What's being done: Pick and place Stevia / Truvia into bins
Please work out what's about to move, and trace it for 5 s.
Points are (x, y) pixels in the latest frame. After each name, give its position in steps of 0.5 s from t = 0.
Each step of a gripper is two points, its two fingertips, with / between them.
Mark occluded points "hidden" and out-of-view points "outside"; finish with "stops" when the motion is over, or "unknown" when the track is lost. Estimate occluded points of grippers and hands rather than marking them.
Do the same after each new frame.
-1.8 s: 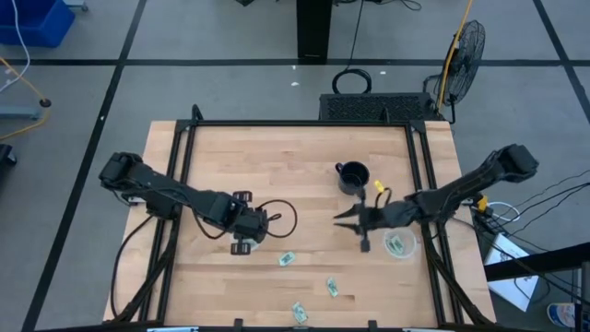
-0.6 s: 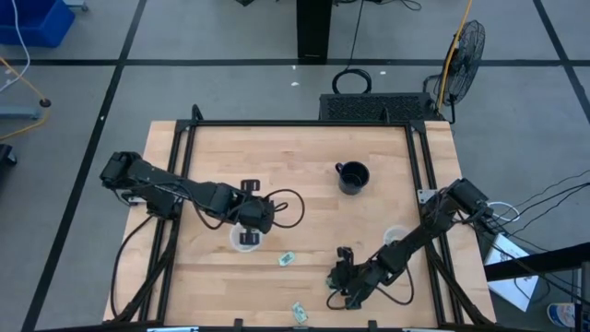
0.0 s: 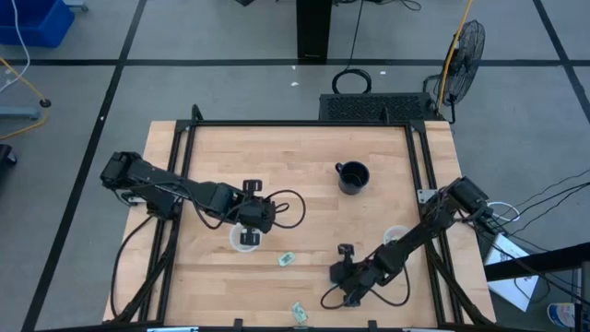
green sweetener packet: (287, 258) (287, 258) (287, 258) (287, 258) (287, 258) (287, 258) (287, 258) (286, 256) (268, 243) (250, 233) (250, 234)
robot's left gripper: (265, 208)/(265, 215) (265, 208)/(265, 215) (265, 208)/(265, 215) (265, 208)/(265, 215) (268, 217)/(267, 224) (284, 244)/(282, 251) (289, 250)/(288, 256) (290, 250)/(288, 255) (274, 218)/(274, 218) (246, 223)/(246, 223) (246, 225)/(247, 230)
robot's right gripper: (338, 273)/(338, 271) (369, 247)/(369, 247) (405, 241)/(405, 241) (404, 242)/(406, 238) (397, 245)/(399, 241) (386, 252)/(388, 249) (363, 248)/(363, 244) (362, 250)/(361, 245) (355, 238)/(355, 234) (347, 229)/(346, 224) (331, 243)/(329, 236)

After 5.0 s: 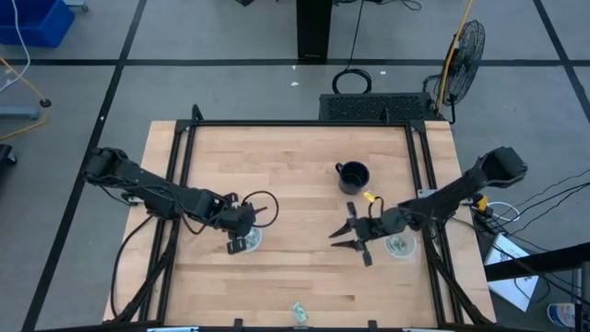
green sweetener packet: (300, 313) (300, 313) (300, 313) (300, 314) (304, 294) hidden hidden (395, 242) (395, 241) (398, 241) (401, 242)
robot's left gripper: (246, 225)/(247, 230) (258, 230)/(258, 237) (261, 235)/(261, 242) (265, 237)/(264, 244) (265, 237)/(264, 244) (266, 234)/(265, 241) (267, 229)/(267, 236) (269, 228)/(268, 235) (269, 228)/(268, 235) (270, 224)/(270, 230) (259, 198)/(260, 205)
robot's right gripper: (331, 243)/(329, 236) (303, 282)/(298, 271) (294, 312)/(289, 302) (298, 311)/(295, 302) (301, 295)/(301, 294) (348, 246)/(348, 246) (392, 239)/(392, 239) (405, 233)/(405, 233) (405, 234)/(407, 232) (398, 231)/(400, 229) (382, 202)/(383, 199)

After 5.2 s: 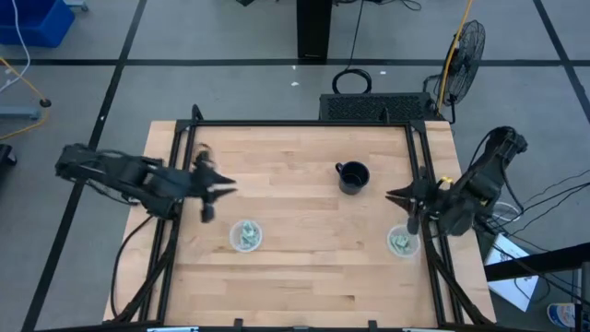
robot's left gripper: (238, 183)/(239, 190) (228, 180)/(229, 186) (219, 165)/(221, 171) (220, 164)/(222, 170) (221, 166)/(223, 171) (231, 179)/(232, 185) (236, 189)/(236, 195) (238, 196)/(238, 201) stops
robot's right gripper: (388, 195)/(388, 192) (384, 211)/(384, 208) (386, 195)/(386, 192) (380, 201)/(380, 198) (377, 205)/(376, 202) stops

